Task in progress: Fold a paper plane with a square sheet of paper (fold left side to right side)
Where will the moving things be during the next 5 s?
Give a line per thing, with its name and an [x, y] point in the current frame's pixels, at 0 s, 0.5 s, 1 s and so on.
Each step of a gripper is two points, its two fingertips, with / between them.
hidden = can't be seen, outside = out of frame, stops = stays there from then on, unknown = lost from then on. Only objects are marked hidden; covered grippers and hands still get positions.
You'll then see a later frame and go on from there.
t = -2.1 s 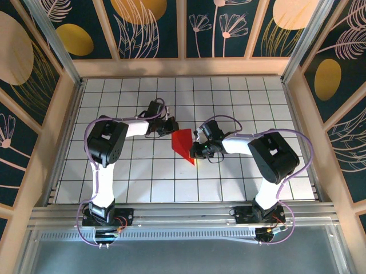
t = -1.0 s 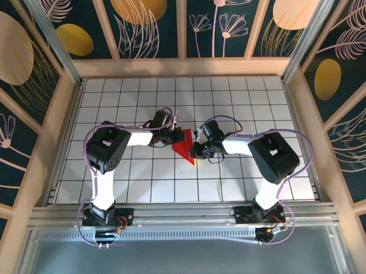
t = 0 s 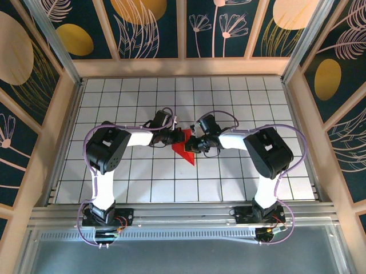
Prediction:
robot's left gripper: [184, 139]/[184, 139] [184, 139]/[184, 139] [184, 139]/[184, 138] [184, 139]/[184, 139] [184, 138]/[184, 138] [184, 138]/[184, 138] [184, 138]/[184, 138] [184, 138]/[184, 138] [181, 133]/[185, 132] [163, 124]/[169, 122] [159, 126]/[165, 124]
robot's right gripper: [185, 150]/[185, 150] [186, 153]/[186, 153] [188, 156]/[188, 156] [190, 159]/[190, 159] [191, 161]/[191, 161] [193, 162]/[193, 162] [194, 164]/[194, 164] [195, 165]/[195, 166] [197, 153]/[202, 153] [187, 143]/[192, 144] [187, 145]/[189, 145]

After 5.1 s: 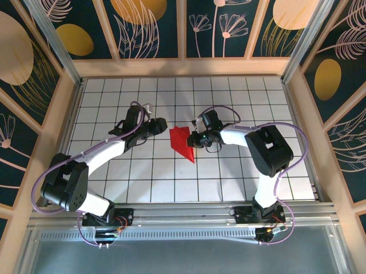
red folded paper: [182, 142] [181, 133] [179, 124] [180, 121] [181, 119] [182, 117] [188, 125] [193, 134] [197, 140] stops
robot's left gripper: [158, 126]/[165, 123] [165, 118]/[170, 115] [180, 119]/[181, 118] [180, 116]/[180, 116] [182, 115]/[182, 115] [183, 115]/[183, 115] [154, 108]/[162, 107] [124, 115]/[137, 112] [127, 118]/[140, 114] [149, 127]/[161, 124] [165, 137]/[175, 132]
robot's right gripper: [187, 145]/[188, 145] [191, 124]/[191, 124] [186, 125]/[186, 125] [193, 121]/[196, 121] [190, 136]/[195, 135] [187, 126]/[188, 126] [191, 120]/[191, 120] [199, 139]/[199, 139] [190, 150]/[198, 145] [199, 130]/[216, 129] [222, 132]/[236, 141]

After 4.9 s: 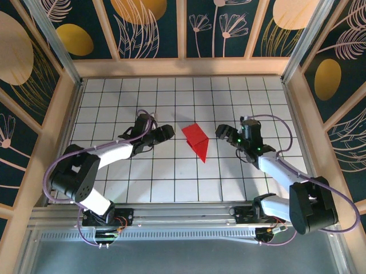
red folded paper: [197, 140] [197, 140] [197, 140] [194, 141] [187, 140] [185, 144] [185, 148] [184, 149] [188, 147] stops
robot's left gripper: [162, 136]/[172, 131] [173, 142]/[182, 137] [182, 138]/[189, 135] [187, 133]/[187, 133] [178, 131]/[178, 131] [179, 135]/[179, 135] [178, 139]/[178, 139] [171, 140]/[176, 140] [163, 140]/[171, 143] [177, 154]/[187, 160] [185, 156]/[195, 164]
robot's right gripper: [219, 129]/[234, 136] [222, 134]/[234, 143] [222, 134]/[234, 143] [219, 136]/[230, 143] [199, 143]/[207, 144] [188, 141]/[193, 139] [187, 132]/[190, 132] [191, 136]/[191, 136] [195, 133]/[195, 133] [197, 135]/[197, 135] [197, 136]/[197, 136]

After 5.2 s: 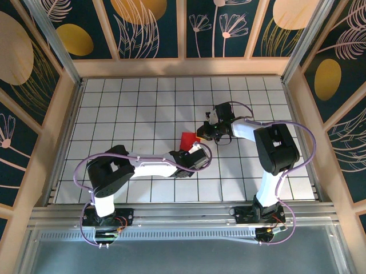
red folded paper: [188, 148] [188, 149] [189, 149] [192, 148] [194, 147] [197, 147] stops
robot's left gripper: [182, 156]/[192, 163] [184, 157]/[187, 160] [185, 159]/[186, 160] [186, 160]/[186, 160] [193, 156]/[193, 156] [197, 156]/[197, 156] stops
robot's right gripper: [197, 136]/[197, 136] [197, 137]/[197, 137] [198, 137]/[199, 137] [211, 130]/[215, 132] [225, 134]/[231, 137] [214, 142]/[220, 144] [205, 145]/[209, 148] [202, 143]/[206, 146] [200, 144]/[204, 147] stops

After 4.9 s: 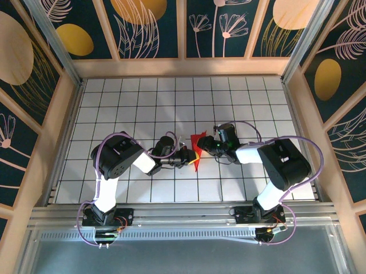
robot's left gripper: [198, 157]/[198, 157] [197, 158]/[198, 157] [191, 152]/[194, 149] stops

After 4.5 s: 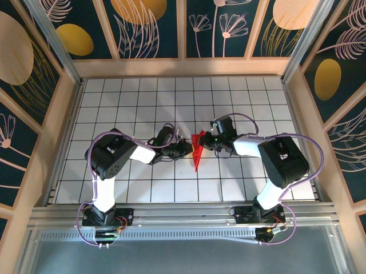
robot's left gripper: [193, 150]/[193, 150] [192, 150]/[192, 150] [192, 150]/[192, 150] [192, 150]/[192, 150] [185, 145]/[186, 145] [199, 151]/[199, 151] [197, 158]/[197, 158] [196, 160]/[196, 160] stops

